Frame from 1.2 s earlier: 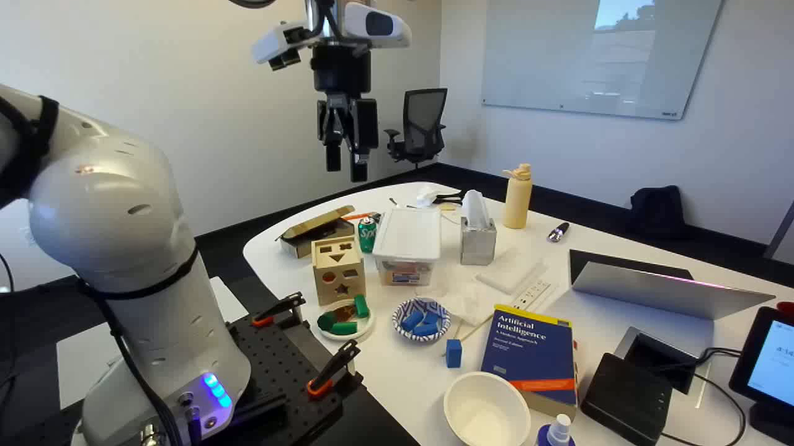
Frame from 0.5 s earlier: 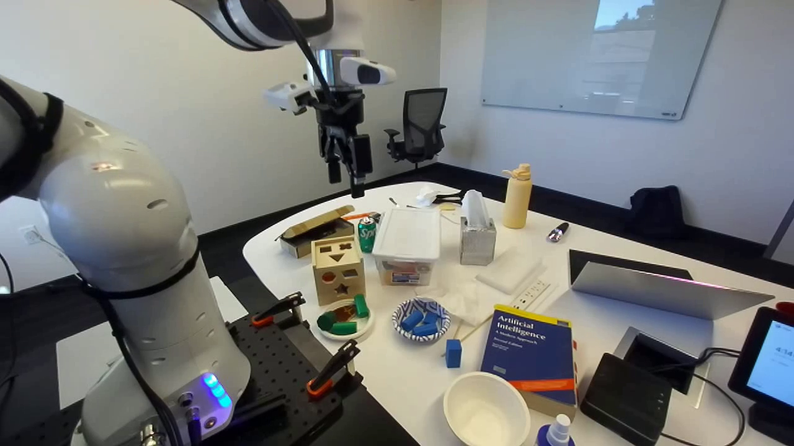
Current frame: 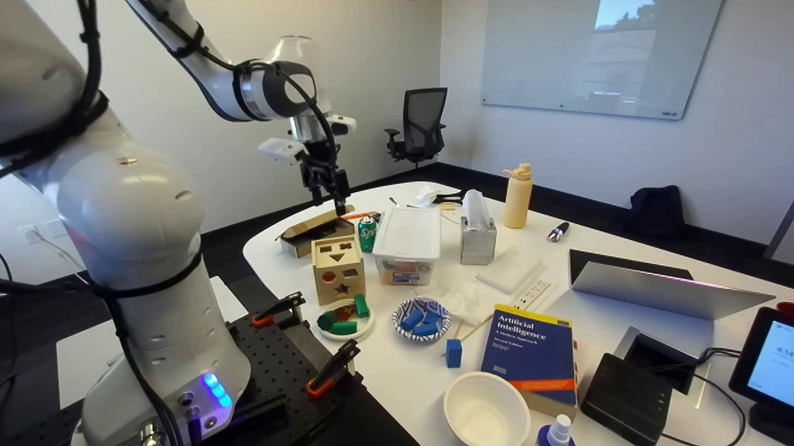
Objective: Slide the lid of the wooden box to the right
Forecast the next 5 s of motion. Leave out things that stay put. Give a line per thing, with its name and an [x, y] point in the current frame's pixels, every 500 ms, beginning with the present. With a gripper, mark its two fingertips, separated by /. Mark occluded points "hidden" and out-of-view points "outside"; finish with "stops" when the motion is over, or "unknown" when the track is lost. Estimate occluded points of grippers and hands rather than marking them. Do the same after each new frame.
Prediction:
gripper: [342, 213]/[321, 204] [327, 240]/[306, 234] [340, 245]/[321, 240] [346, 250]/[327, 246] [346, 250]/[328, 247] [346, 251]/[329, 248] [347, 256]/[331, 252] [346, 265]/[330, 262] [345, 268]/[329, 266] stops

